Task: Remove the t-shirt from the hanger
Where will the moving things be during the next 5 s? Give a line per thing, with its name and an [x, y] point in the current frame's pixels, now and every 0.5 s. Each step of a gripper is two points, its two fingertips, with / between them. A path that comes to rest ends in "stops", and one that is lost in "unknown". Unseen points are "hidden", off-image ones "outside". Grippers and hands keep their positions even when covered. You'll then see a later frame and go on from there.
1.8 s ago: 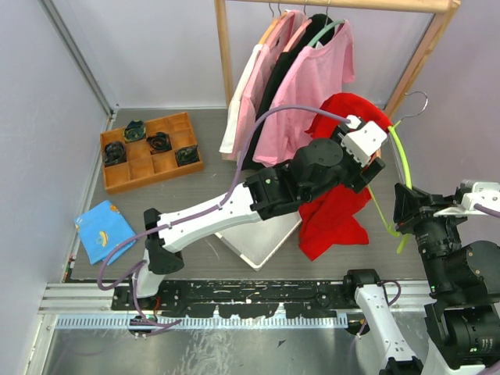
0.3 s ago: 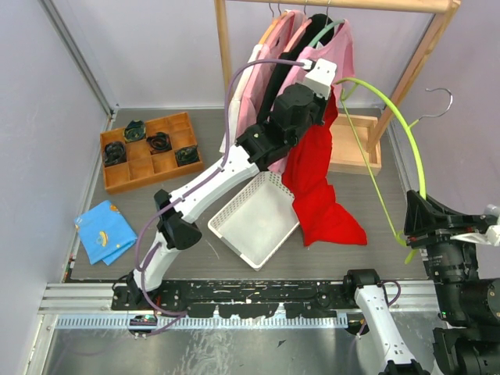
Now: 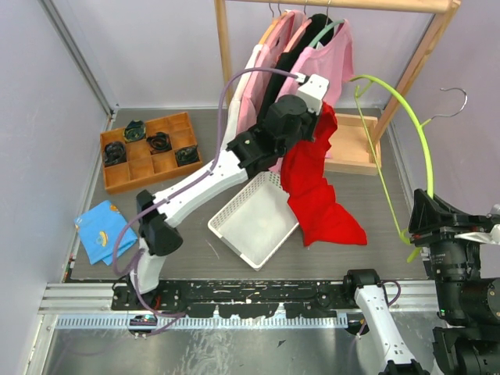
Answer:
red t-shirt: [318, 184] [316, 200] [296, 209] [293, 213] [292, 213] [291, 215] [288, 219] [286, 220] [293, 192] [302, 157] [255, 147]
lime green hanger: [398, 156] [406, 130] [394, 102] [384, 80] [384, 67] [383, 60] [379, 63] [379, 63] [378, 63] [376, 63] [380, 66]
white plastic basket: [256, 220] [256, 220] [255, 220] [255, 220] [255, 220] [253, 220] [250, 221] [246, 222] stops
robot's left gripper: [318, 115]/[318, 115] [290, 156]/[290, 156] [244, 169]/[244, 169] [234, 179]/[234, 179] [233, 179]/[233, 179] [231, 179]/[231, 179] [233, 176]/[233, 176] [256, 160]/[256, 160] [291, 128]/[291, 128] [303, 76]/[303, 76] [263, 48]/[263, 48]
robot's right gripper: [421, 184]/[427, 184] [419, 146]/[424, 148] [406, 112]/[411, 113] [397, 88]/[402, 89] [396, 77]/[401, 78] [392, 68]/[397, 69] [386, 73]/[398, 76] [397, 85]/[428, 95] [393, 108]/[424, 118] [383, 127]/[413, 135] [374, 133]/[402, 140]

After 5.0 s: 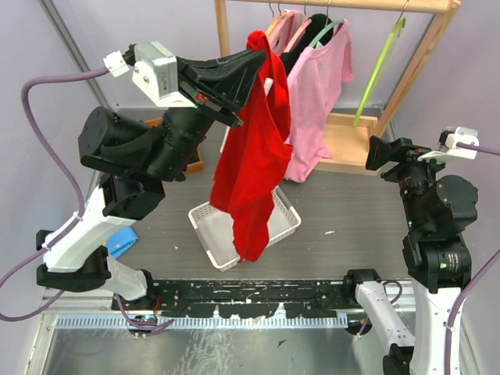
red t-shirt: [254, 147] [231, 139] [217, 133] [223, 144] [249, 168] [235, 177] [222, 186] [231, 202] [249, 216] [261, 217] [242, 208]
robot's left gripper: [263, 48]/[263, 48] [209, 29]/[209, 29] [188, 23]/[188, 23] [217, 45]/[217, 45] [266, 92]/[266, 92] [209, 95]/[209, 95] [225, 120]/[225, 120] [246, 166]/[246, 166] [299, 187]/[299, 187] [285, 176]/[285, 176] [214, 151]/[214, 151]
robot's right gripper: [374, 134]/[402, 140] [373, 134]/[402, 140] [373, 134]/[402, 140] [373, 135]/[402, 141] [373, 138]/[402, 144] [369, 141]/[397, 146] [367, 142]/[395, 147] [363, 145]/[390, 150] stops

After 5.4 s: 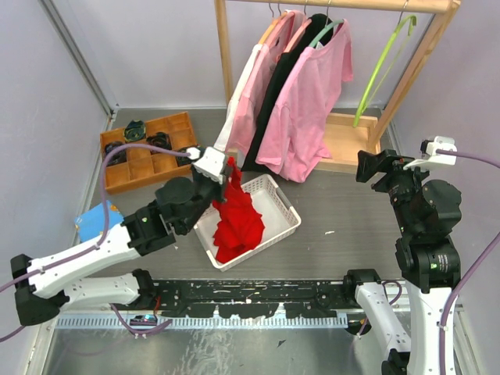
black t-shirt: [283, 90] [283, 90] [283, 90] [283, 90] [283, 90] [283, 90] [283, 90] [283, 90] [284, 90] [288, 93] [291, 95]
robot's left gripper: [232, 167]/[232, 167] [248, 218]/[248, 218] [249, 230]/[249, 230] [233, 214]/[253, 225] [215, 205]/[234, 216] [197, 201]/[216, 212] [191, 201]/[211, 212] stops
robot's right gripper: [361, 149]/[389, 154] [359, 151]/[386, 156] [354, 147]/[381, 151] [343, 111]/[366, 114] [297, 82]/[319, 83] [283, 76]/[308, 81] [281, 63]/[304, 70] [288, 64]/[311, 72] [296, 69]/[318, 77] [322, 67]/[344, 76] [326, 71]/[338, 75]

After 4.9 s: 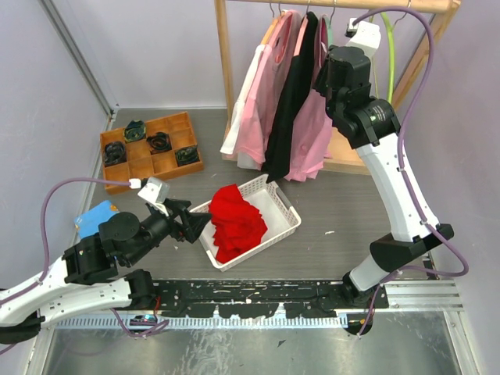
pink t-shirt: [314, 106] [314, 106] [314, 106] [316, 105] [321, 103] [328, 105] [337, 133] [344, 147] [352, 159] [359, 172] [359, 175]
mint green hanger: [329, 45] [329, 44] [330, 42] [333, 40] [340, 37] [350, 39] [357, 74] [366, 94] [376, 113] [385, 131] [385, 133]
robot's left gripper: [192, 202]/[213, 213] [192, 202]/[212, 212] [191, 201]/[211, 212] [190, 201]/[211, 212] [192, 201]/[213, 212] [197, 198]/[218, 209] [205, 183]/[227, 197] [245, 149]/[270, 168] [305, 126]/[332, 145] [332, 108]/[360, 126] [338, 109]/[364, 125]
robot's right gripper: [325, 71]/[338, 75] [326, 69]/[335, 71] [323, 62]/[332, 64] [327, 62]/[333, 63] [339, 55]/[345, 56] [345, 60]/[352, 61] [356, 96]/[362, 97] [364, 124]/[371, 125] [380, 153]/[387, 153] [387, 165]/[393, 165] [387, 170]/[393, 170]

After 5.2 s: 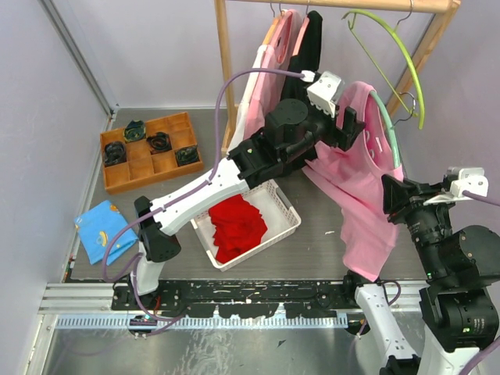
pink t-shirt: [359, 176] [357, 177] [357, 178] [359, 177] [362, 176] [360, 176] [355, 181] [352, 182] [345, 177] [336, 170] [331, 154]
mint green hanger: [384, 133] [380, 135] [380, 136] [383, 136] [383, 136] [381, 136] [373, 141] [368, 143] [356, 137] [340, 128] [329, 104]
robot's left gripper: [340, 108]/[366, 123] [345, 105]/[369, 117] [357, 111]/[357, 111] [366, 127]/[366, 127] [362, 141]/[376, 162] [349, 118]/[373, 154] [373, 116]/[394, 152] [378, 125]/[388, 142] [380, 130]/[380, 130] [347, 105]/[347, 105] [335, 79]/[335, 79]
robot's right gripper: [386, 171]/[393, 171] [383, 173]/[389, 173] [382, 176]/[389, 175] [385, 173]/[392, 173] [388, 167]/[394, 168] [381, 169]/[387, 169] [373, 174]/[380, 174] [370, 176]/[376, 176] [369, 177]/[375, 177] [363, 176]/[386, 173] [357, 180]/[378, 177]

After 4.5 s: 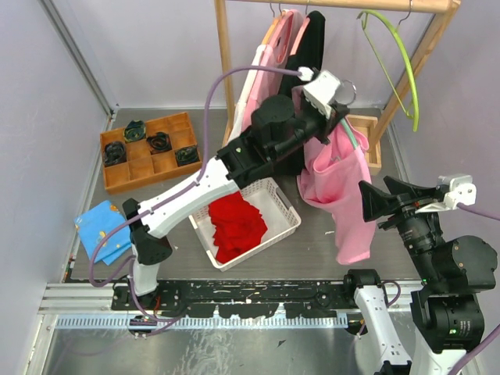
pink t-shirt: [336, 170] [331, 154] [330, 148] [328, 149] [325, 155] [325, 157] [325, 157] [323, 160] [320, 162] [315, 161] [315, 164]
mint green hanger: [341, 129] [329, 104] [323, 96] [321, 95] [318, 98] [318, 99] [319, 101] [319, 102] [320, 104] [325, 124] [339, 144]
robot's left gripper: [349, 107]/[349, 107] [335, 78]/[335, 78] [327, 67]/[327, 67] [324, 63]/[324, 63] [316, 57]/[316, 57] [317, 61]/[317, 61] [318, 63]/[318, 63] [318, 63]/[318, 63] [318, 62]/[318, 62] [327, 87]/[327, 87] [339, 101]/[339, 101]
robot's right gripper: [363, 176]/[386, 173] [357, 180]/[378, 177] [352, 189]/[372, 186] [356, 198]/[356, 198] [346, 216]/[357, 216] [354, 213]/[369, 209] [355, 200]/[367, 198] [357, 201]/[357, 201] [354, 220]/[354, 220] [372, 209]/[385, 210] [384, 184]/[405, 183]

